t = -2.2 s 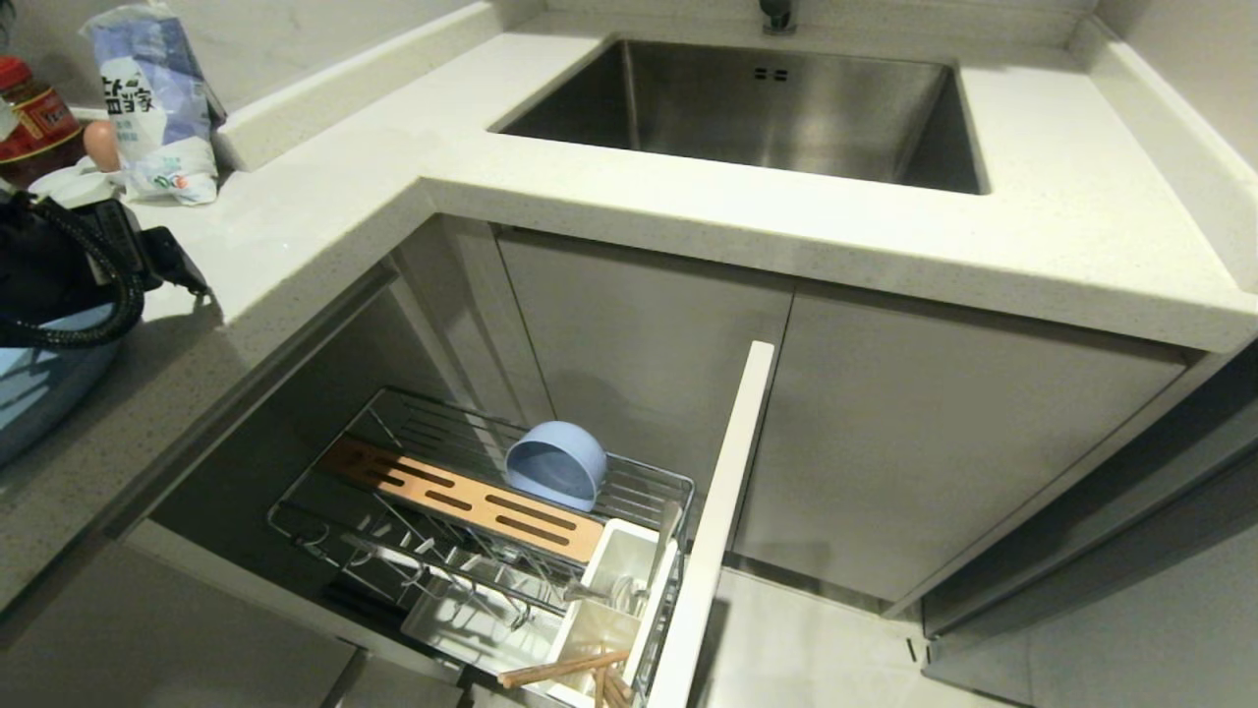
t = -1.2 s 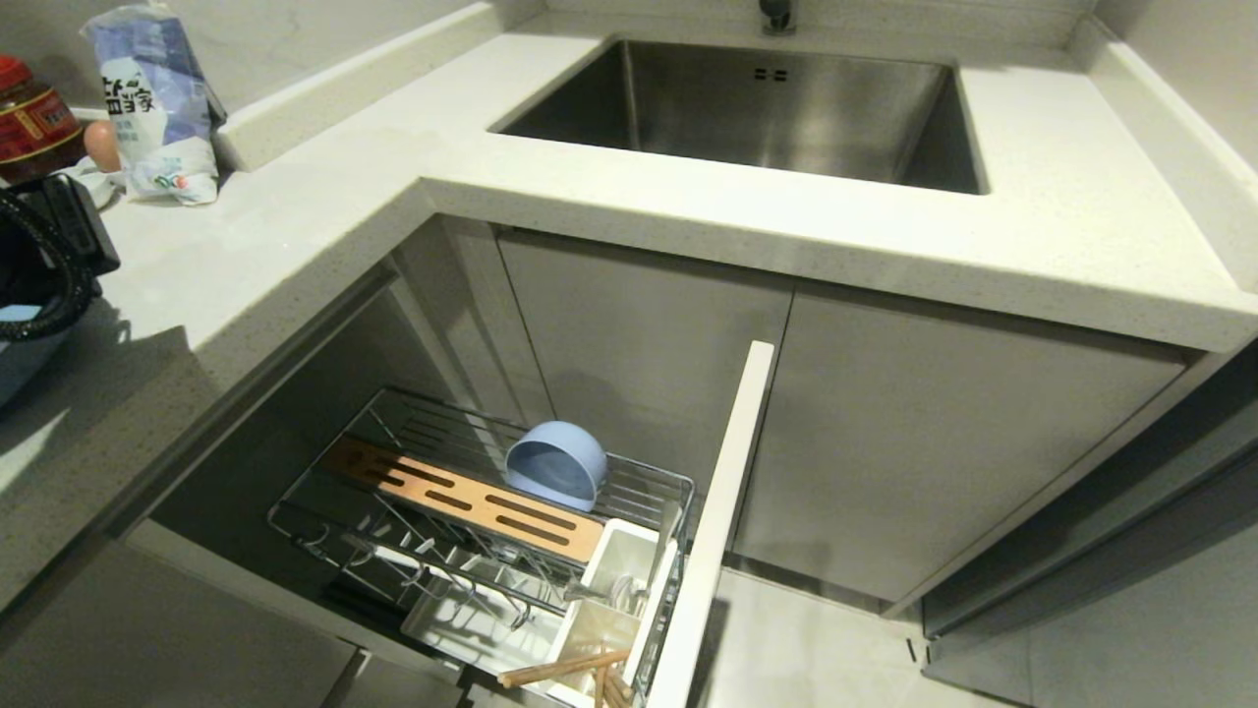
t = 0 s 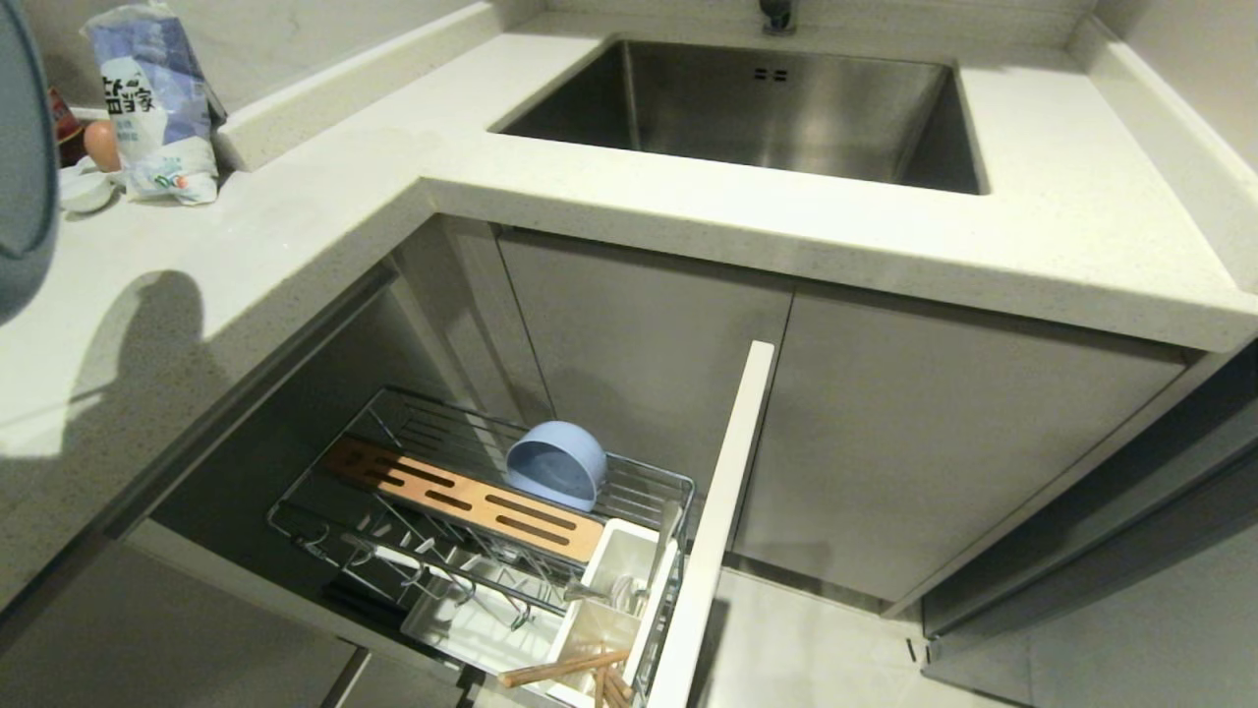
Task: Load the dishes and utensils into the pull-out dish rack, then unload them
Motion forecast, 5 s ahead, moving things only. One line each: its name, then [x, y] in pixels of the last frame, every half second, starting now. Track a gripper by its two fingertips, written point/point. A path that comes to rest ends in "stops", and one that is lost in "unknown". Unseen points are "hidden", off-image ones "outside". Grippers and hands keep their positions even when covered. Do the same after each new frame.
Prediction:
blue plate: [4, 157] [200, 250] [397, 342] [441, 462] [463, 475] [473, 490] [471, 509] [469, 523] [462, 530] stops
robot's left gripper: outside outside [337, 169]/[338, 165] [390, 336]/[390, 333] [407, 371]/[408, 369] [439, 395]/[440, 393] [443, 422]/[444, 419] [444, 443]/[444, 441] [432, 467]/[433, 465] [437, 490]/[446, 466] [410, 511]/[443, 437]

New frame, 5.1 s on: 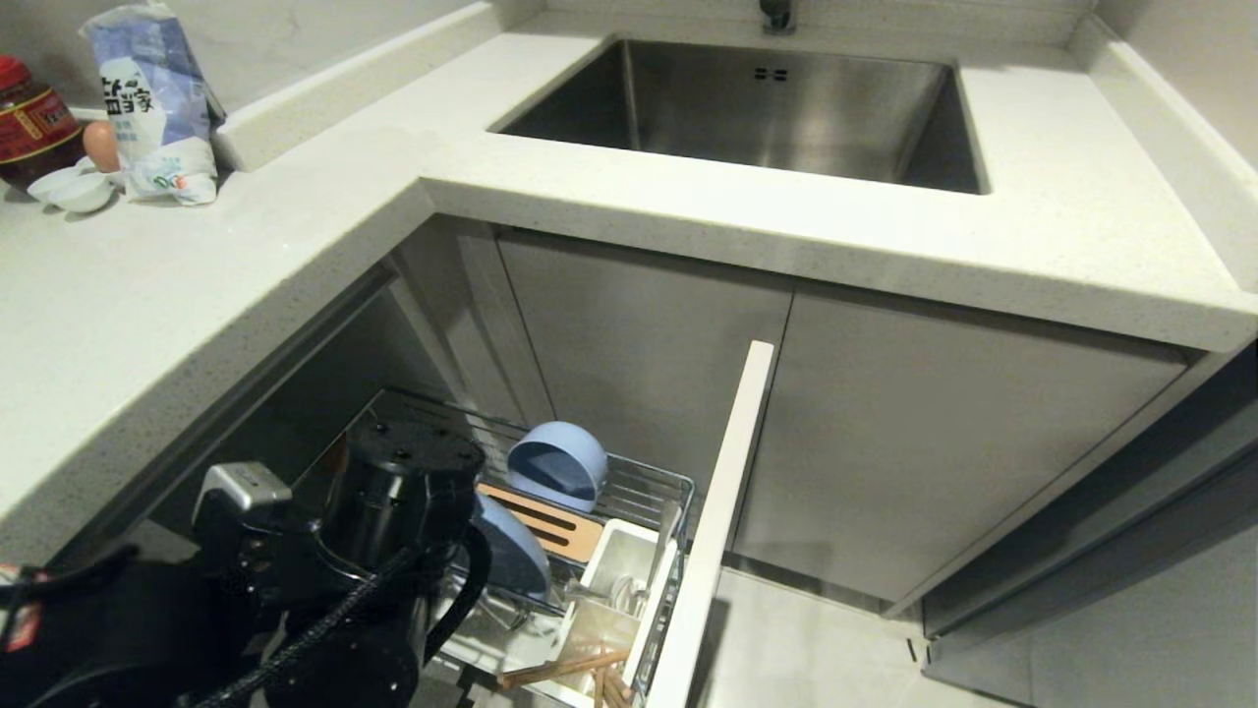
robot's left gripper: [400, 517]/[440, 434] [310, 429]/[336, 378] outside outside outside outside outside outside outside stops

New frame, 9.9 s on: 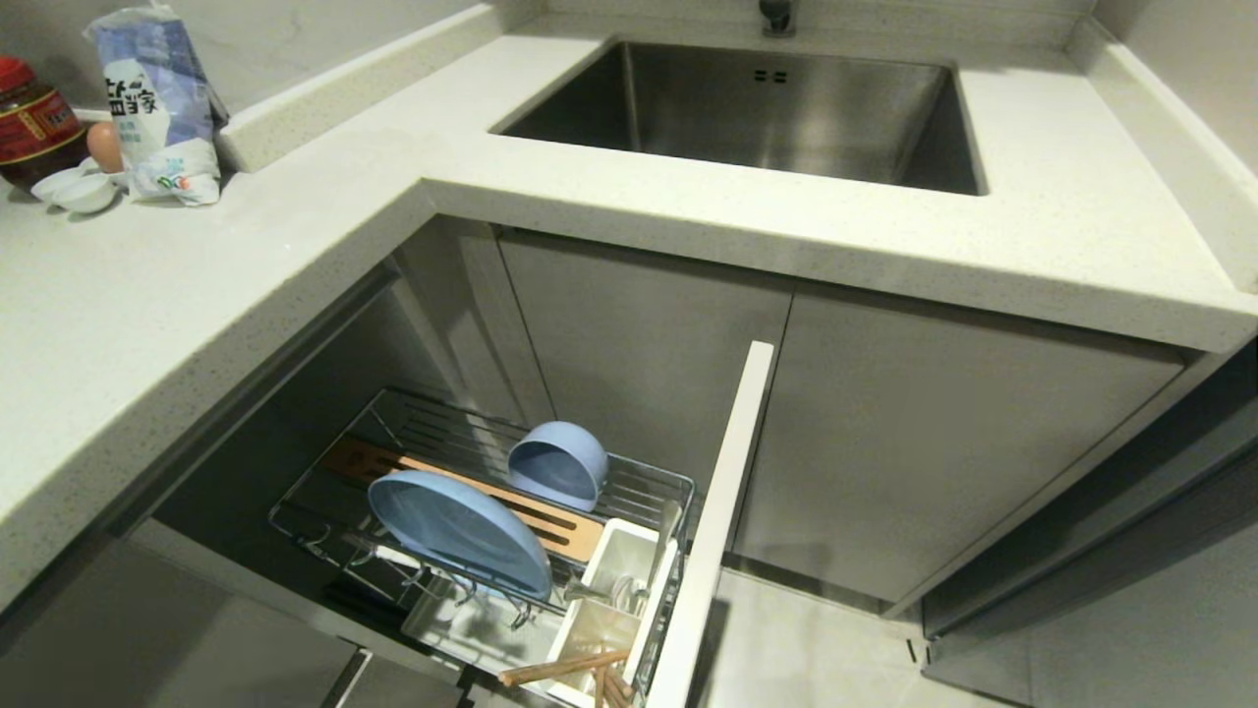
blue plate: [458, 533] [458, 533] [458, 533] [458, 533] [458, 533] [458, 533] [458, 532] [456, 526] [458, 511] [454, 451] [246, 187]
robot's left gripper: outside outside [140, 337]/[142, 335] [265, 522]/[319, 483] [363, 576]/[464, 512] [423, 540]/[520, 479] [448, 526]/[519, 482] [478, 502]/[493, 492] [476, 476]/[491, 465] [474, 418]/[491, 407] [206, 85]/[222, 62]

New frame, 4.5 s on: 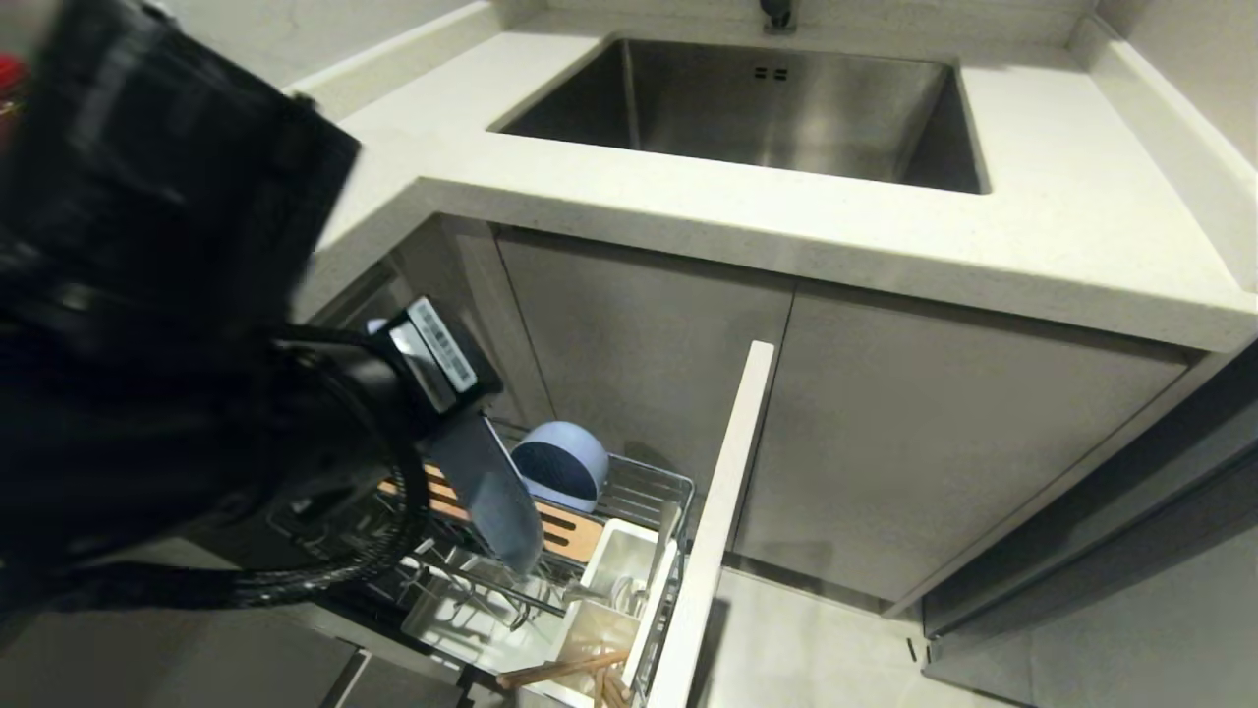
blue plate: [454, 446] [231, 168] [20, 104] hidden hidden hidden hidden [0, 372] stops
robot's left gripper: [468, 407]/[485, 396] [172, 58]/[188, 34] outside outside outside outside outside outside outside outside [180, 200]/[181, 197]

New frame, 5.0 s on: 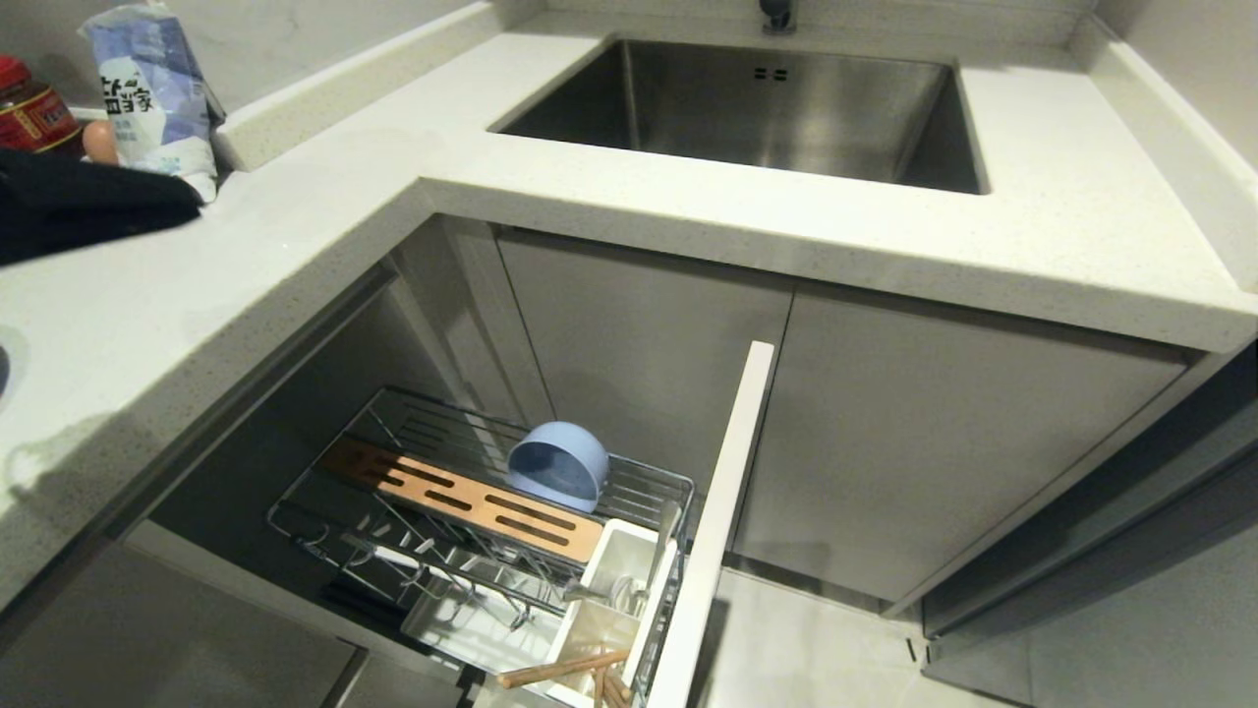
blue bowl: [556, 466] [556, 466] [556, 466] [556, 466] [556, 466] [550, 460] [538, 446] [525, 432] [473, 343] [187, 168] hidden
robot's left gripper: [180, 200]/[181, 197] [408, 453]/[409, 451] [481, 533]/[522, 504] [529, 497]/[584, 448] [539, 466]/[597, 414] [552, 452]/[595, 414] [580, 432]/[581, 431] [574, 411]/[576, 410] [538, 326]/[540, 325] [268, 132]/[269, 129] outside

